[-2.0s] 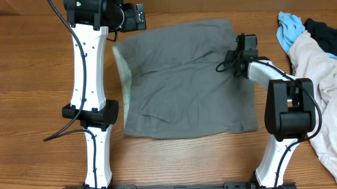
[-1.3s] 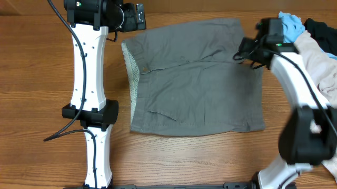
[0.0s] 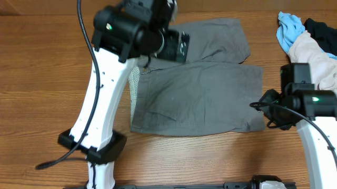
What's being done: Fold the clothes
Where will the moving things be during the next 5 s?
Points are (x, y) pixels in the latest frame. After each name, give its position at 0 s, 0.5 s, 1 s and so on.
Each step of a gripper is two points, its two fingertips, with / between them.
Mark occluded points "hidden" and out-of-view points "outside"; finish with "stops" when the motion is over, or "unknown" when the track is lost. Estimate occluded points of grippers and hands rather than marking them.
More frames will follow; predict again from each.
robot's left gripper: (154, 49)/(186, 53) (136, 78)/(166, 81) (127, 82)/(159, 81) (126, 107)/(158, 103) (131, 113)/(160, 109) (139, 125)/(163, 122) (145, 129)/(157, 126) (135, 146)/(143, 135) (136, 143)/(142, 132) (136, 134)/(143, 122) (136, 135)/(148, 121)
robot's right gripper: (258, 107)/(272, 118) (260, 124)/(270, 136) (255, 121)/(267, 136) (252, 120)/(266, 136) (252, 119)/(266, 136) (253, 120)/(267, 137) (254, 115)/(267, 133) (254, 117)/(267, 135) (253, 116)/(264, 133) (253, 117)/(262, 132) (256, 118)/(262, 128)

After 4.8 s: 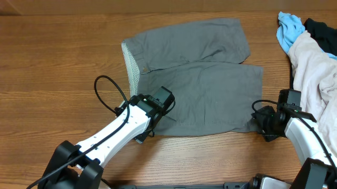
grey shorts: (193, 79) (193, 79) (193, 79) (194, 80) (194, 80) (193, 83) (192, 85) (192, 87) (191, 89) (190, 90) (189, 92)
robot's left gripper: (135, 135)/(145, 121) (136, 135)/(149, 121) (138, 135)/(149, 121) (127, 115)/(143, 105) (134, 122)/(147, 120) (132, 121)/(146, 118) (142, 122)/(144, 121) (139, 137)/(139, 137) (136, 143)/(136, 143) stops
robot's right gripper: (254, 118)/(262, 132) (257, 120)/(261, 127) (256, 123)/(259, 128) (252, 114)/(265, 135) (255, 103)/(271, 123) (255, 103)/(271, 123) (255, 103)/(271, 123) (255, 103)/(272, 123) (263, 112)/(263, 113) (255, 100)/(255, 100) (246, 52)/(246, 52)

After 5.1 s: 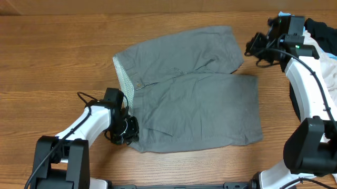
grey shorts: (189, 92) (189, 92) (189, 92) (189, 92) (189, 92) (189, 94) (189, 97) (189, 100) (189, 102) stops
robot's left gripper: (137, 138)/(137, 138) (128, 130)/(144, 124) (129, 130)/(144, 124) (131, 128)/(143, 123) (132, 129)/(143, 125) (138, 133)/(138, 133) (136, 142)/(136, 142) (135, 153)/(135, 153) (135, 159)/(135, 159) (128, 152)/(130, 151) (127, 110)/(128, 110)
robot's right gripper: (247, 42)/(247, 42) (236, 37)/(236, 37) (223, 49)/(223, 49) (226, 49)/(226, 49) (225, 52)/(225, 52) (225, 52)/(225, 52) (225, 52)/(225, 52) (225, 52)/(225, 52) (225, 52)/(225, 52) (220, 44)/(234, 48) (240, 32)/(262, 43)

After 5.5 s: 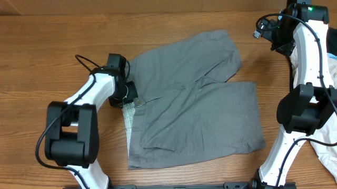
grey shorts: (189, 104) (187, 97) (186, 92) stops
robot's left gripper: (131, 100)/(131, 100) (127, 75)/(127, 75) (129, 56)/(129, 56) (122, 75)/(122, 75) (121, 125)/(121, 125) (126, 139)/(126, 139) (123, 141)/(123, 141) (117, 129)/(117, 129) (122, 134)/(122, 134) (122, 145)/(122, 145) (122, 155)/(122, 155)

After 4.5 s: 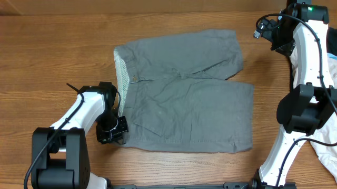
grey shorts: (185, 92) (185, 94) (183, 98) stops
robot's left gripper: (122, 145)/(122, 145) (122, 155)/(122, 155) (120, 160)/(124, 158) (115, 140)/(123, 137) (114, 85)/(114, 85) (119, 90)/(119, 90) (133, 119)/(133, 119) (132, 121)/(135, 121) (133, 128)/(142, 127) (133, 127)/(145, 124) (132, 127)/(146, 124)
robot's right gripper: (255, 37)/(276, 50) (255, 37)/(276, 50) (255, 37)/(276, 50) (255, 37)/(276, 50) (255, 37)/(276, 50) (255, 37)/(276, 50) (251, 40)/(271, 54) (253, 66)/(263, 73) (249, 105)/(259, 112) (241, 136)/(248, 145) (237, 141)/(249, 157)

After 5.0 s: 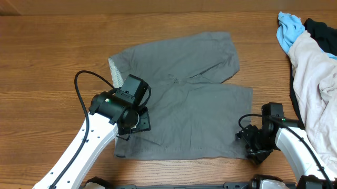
robot's left gripper: (132, 127)/(146, 124) (132, 126)/(147, 123) (131, 126)/(148, 123) (131, 127)/(148, 123) (130, 127)/(148, 124) (132, 128)/(148, 125) (122, 161)/(135, 153) (123, 163)/(135, 151) (123, 161)/(134, 146) (122, 166)/(133, 152) (124, 163)/(134, 149)
robot's right gripper: (237, 141)/(249, 157) (238, 141)/(252, 160) (237, 144)/(248, 160) (235, 150)/(246, 166) (238, 150)/(242, 158) (239, 153)/(240, 153) stops

